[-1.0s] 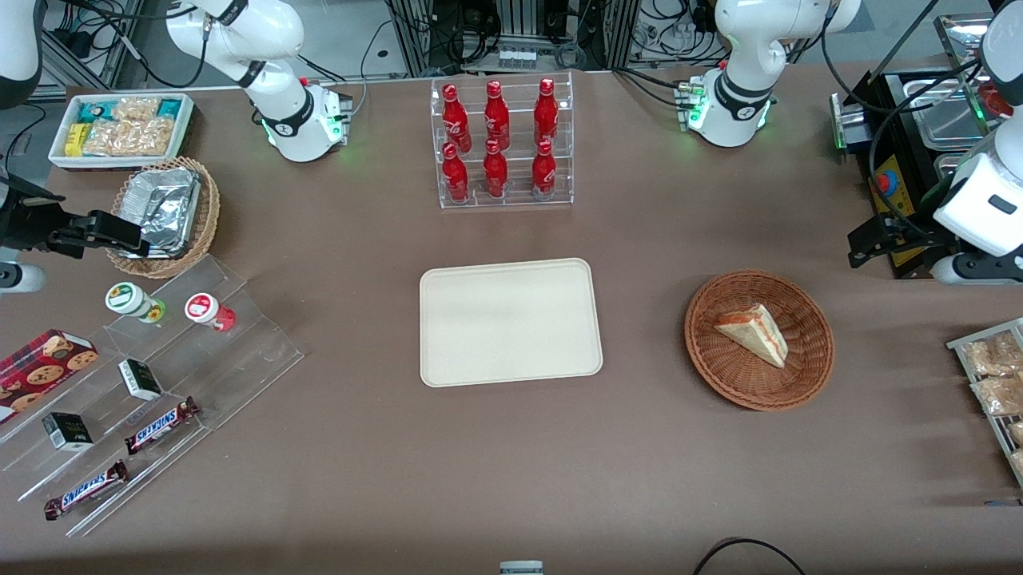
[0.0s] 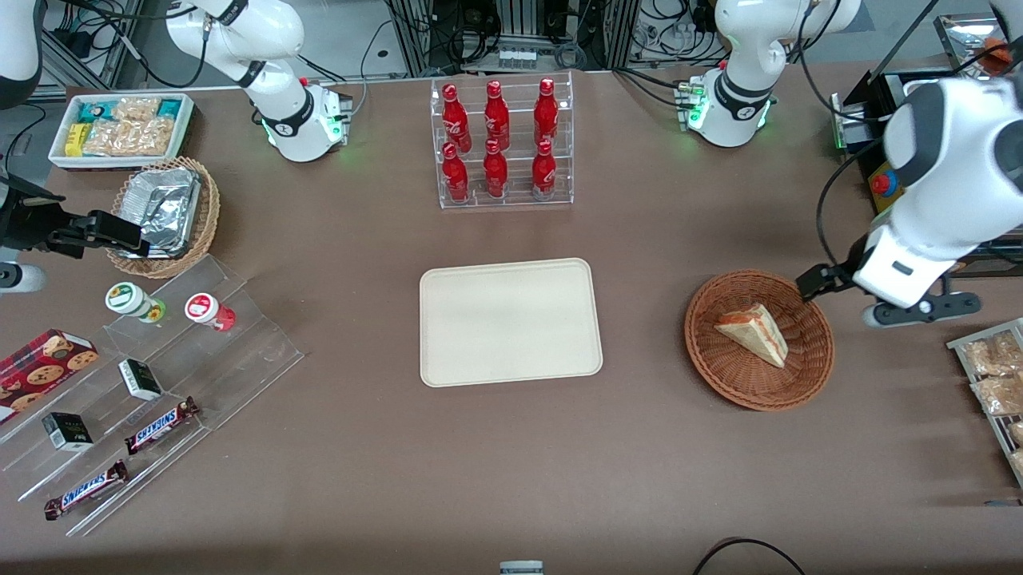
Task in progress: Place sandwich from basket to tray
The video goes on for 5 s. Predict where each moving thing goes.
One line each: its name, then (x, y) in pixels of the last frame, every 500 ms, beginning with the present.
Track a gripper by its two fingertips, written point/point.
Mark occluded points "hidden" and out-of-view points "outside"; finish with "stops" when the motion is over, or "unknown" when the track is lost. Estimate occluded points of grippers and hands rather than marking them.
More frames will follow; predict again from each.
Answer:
triangular sandwich: (756, 334) (756, 334) (756, 334) (756, 334) (755, 337) (743, 327) (710, 309) (602, 303) (530, 308) (503, 317) (496, 318)
gripper: (805, 297)/(861, 289) (778, 330)/(813, 304) (757, 332)/(785, 303) (747, 334)/(773, 306) (742, 337)/(762, 315) (750, 328)/(759, 319) (709, 295)/(717, 291) (595, 272)/(603, 270) (515, 278)/(523, 278) (497, 298)/(504, 298) (488, 300)/(505, 301)

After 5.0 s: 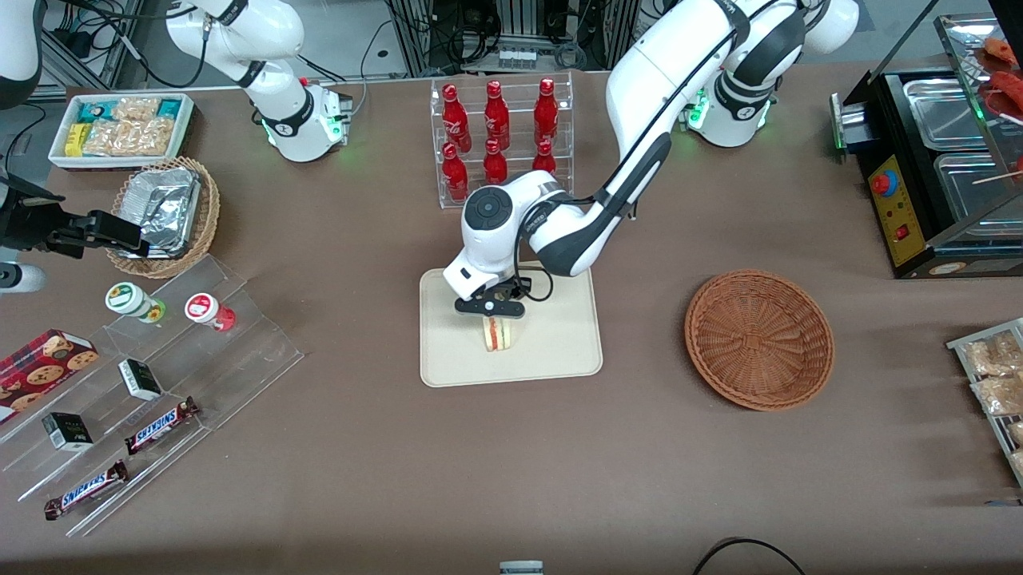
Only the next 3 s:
gripper: (488, 300)/(505, 301) (476, 291)/(521, 293) (552, 278)/(607, 268) (661, 256)/(722, 252) (770, 225)/(835, 227) (815, 230)/(879, 231) (833, 243)/(896, 242)

